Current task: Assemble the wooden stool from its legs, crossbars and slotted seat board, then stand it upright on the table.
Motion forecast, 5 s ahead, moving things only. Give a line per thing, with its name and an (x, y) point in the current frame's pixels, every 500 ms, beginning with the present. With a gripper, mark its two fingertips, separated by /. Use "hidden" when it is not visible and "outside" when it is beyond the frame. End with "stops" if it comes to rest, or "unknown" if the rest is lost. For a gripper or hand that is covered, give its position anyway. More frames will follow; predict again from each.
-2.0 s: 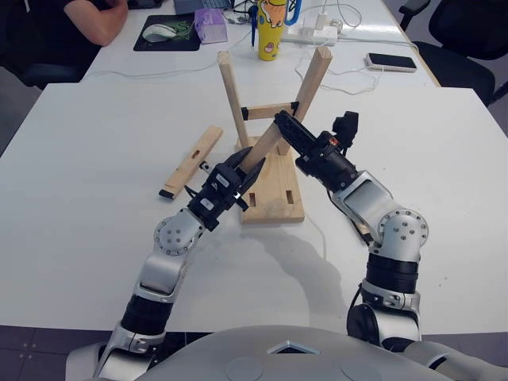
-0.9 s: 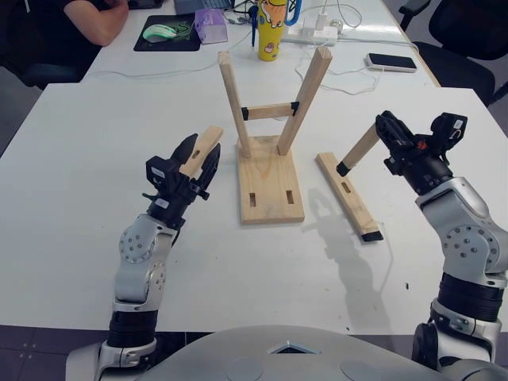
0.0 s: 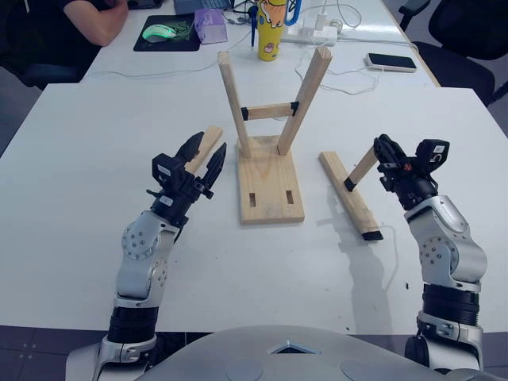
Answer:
short wooden crossbar with black ends: (367, 164) (364, 169) (363, 173) (364, 173) (365, 172) (366, 171) (367, 171) (368, 173) (369, 173) (367, 173) (362, 176)
right gripper: (375, 140)/(384, 135) (371, 146)/(381, 142) (369, 151)/(379, 147) (367, 157)/(380, 156) (367, 141)/(386, 141) (383, 93)/(402, 89) (404, 59)/(417, 54) (391, 79)/(396, 73) (367, 113)/(371, 108) (366, 111)/(369, 106) (356, 118)/(358, 113)

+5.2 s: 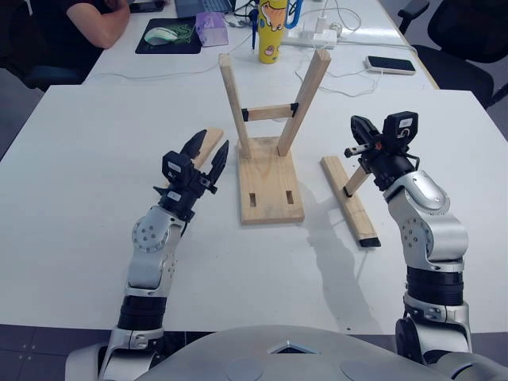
short wooden crossbar with black ends: (360, 177) (360, 175) (362, 176) (362, 175) (364, 169) (360, 155) (342, 153) (327, 155) (322, 158) (294, 146) (250, 124)
slotted wooden leg: (349, 200) (350, 199) (352, 200) (349, 199) (344, 194) (335, 181) (303, 187) (288, 194) (284, 197) (253, 183) (206, 157)
left gripper: (206, 129)/(229, 140) (206, 131)/(229, 141) (204, 135)/(226, 145) (203, 137)/(225, 146) (203, 136)/(226, 145) (200, 138)/(224, 144) (222, 160)/(241, 163) (241, 157)/(263, 158) (254, 158)/(264, 161) (232, 144)/(238, 149) (188, 122)/(193, 127)
right gripper: (352, 121)/(354, 116) (360, 90)/(364, 83) (316, 187)/(328, 180) (343, 204)/(365, 195) (337, 203)/(360, 194) (334, 194)/(354, 185) (315, 208)/(326, 193) (299, 212)/(308, 198) (296, 216)/(303, 203) (290, 218)/(297, 200) (282, 218)/(290, 192)

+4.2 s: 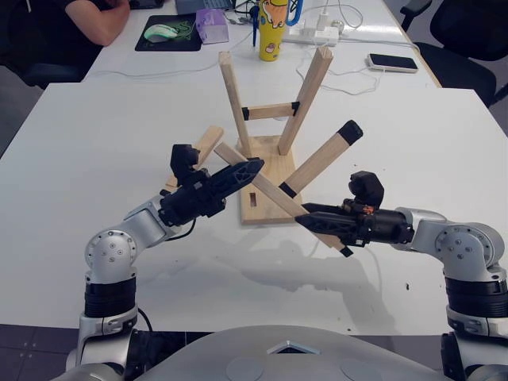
short wooden crossbar with black ends: (321, 160) (276, 137) (232, 115) (228, 117) (250, 135) (272, 153) (276, 147) (279, 150) (277, 158) (273, 157) (276, 166)
slotted wooden leg: (282, 198) (234, 172) (187, 146) (182, 141) (204, 149) (227, 158) (229, 151) (232, 153) (232, 161) (228, 159) (232, 165)
left gripper: (259, 158)/(264, 162) (214, 135)/(220, 140) (170, 113)/(176, 118) (171, 111)/(176, 120) (201, 122)/(207, 138) (231, 133)/(237, 156) (234, 125)/(242, 150) (238, 128)/(245, 152) (238, 136)/(243, 159) (234, 136)/(238, 157) (239, 145)/(241, 167)
right gripper: (294, 218)/(302, 205) (287, 218)/(294, 197) (279, 218)/(287, 188) (274, 212)/(283, 185) (272, 201)/(281, 184) (270, 190)/(279, 183) (269, 194)/(276, 189) (269, 196)/(274, 193) stops

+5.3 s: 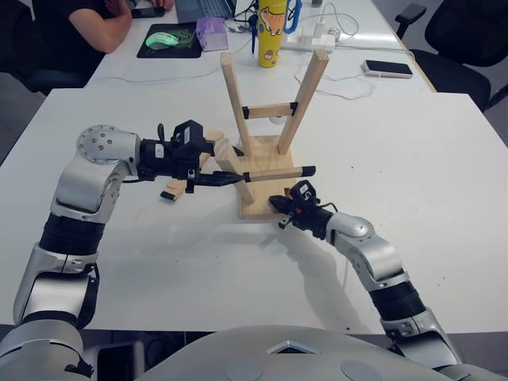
short wooden crossbar with black ends: (279, 174) (279, 174) (279, 175) (278, 175) (278, 175) (278, 175) (279, 174) (280, 172) (279, 167) stops
slotted wooden leg: (235, 172) (235, 172) (236, 172) (235, 172) (235, 172) (234, 172) (235, 171) (236, 168) (234, 162) stops
left gripper: (244, 154)/(245, 178) (244, 154)/(245, 177) (244, 155)/(245, 176) outside outside outside outside (233, 27)/(243, 31) (181, 84)/(197, 89) (166, 136)/(186, 140) (171, 162)/(190, 166)
right gripper: (268, 199)/(273, 196) (266, 201)/(271, 198) (264, 203)/(268, 199) (262, 203)/(267, 200) (261, 202)/(266, 199) (260, 201)/(265, 198) (260, 199)/(265, 196) (260, 199)/(265, 195) (260, 208)/(265, 204) (258, 222)/(262, 216) (257, 229)/(264, 218)

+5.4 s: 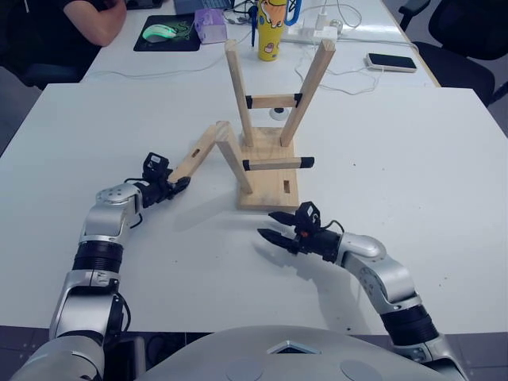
slotted wooden leg: (191, 161) (171, 149) (169, 183) (168, 187) (168, 187) (168, 186) (158, 180) (146, 174) (137, 173) (138, 191) (152, 211)
left gripper: (172, 170)/(190, 178) (153, 155)/(173, 160) (144, 125)/(152, 129) (156, 164)/(163, 168) (148, 180)/(160, 188) (140, 196)/(158, 207) (126, 187)/(142, 203) (112, 172)/(123, 193) (103, 167)/(111, 191) (107, 179)/(110, 205) (121, 195)/(121, 222)
right gripper: (257, 230)/(268, 214) (264, 221)/(275, 206) (267, 228)/(271, 214) (263, 230)/(270, 217) (260, 237)/(267, 223) (258, 243)/(264, 229) (243, 242)/(252, 214) (224, 239)/(237, 193) (192, 219)/(198, 158) (173, 218)/(171, 161) (196, 224)/(203, 173)

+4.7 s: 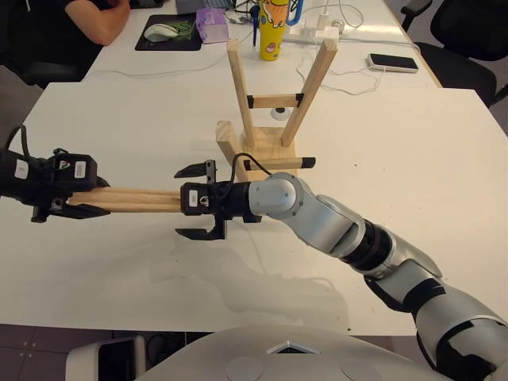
slotted wooden leg: (140, 201) (160, 217) (214, 221) (239, 227) (240, 225) (243, 224) (249, 221) (251, 217) (252, 214) (256, 209) (292, 197)
left gripper: (110, 186)/(110, 213) (129, 202)/(128, 228) (183, 202)/(180, 227) (210, 205)/(204, 228) (212, 203)/(207, 227) (239, 197)/(235, 217) (257, 190)/(254, 202) (206, 192)/(209, 198) (221, 189)/(225, 194) (246, 184)/(250, 189) (243, 186)/(247, 191)
right gripper: (175, 230)/(174, 177) (210, 219)/(222, 170) (221, 244)/(227, 194) (221, 242)/(225, 201) (224, 234)/(229, 207) (230, 232)/(239, 208) (236, 230)/(249, 206) (236, 229)/(252, 204) (233, 230)/(243, 206) (233, 228)/(237, 207) (265, 213)/(270, 195)

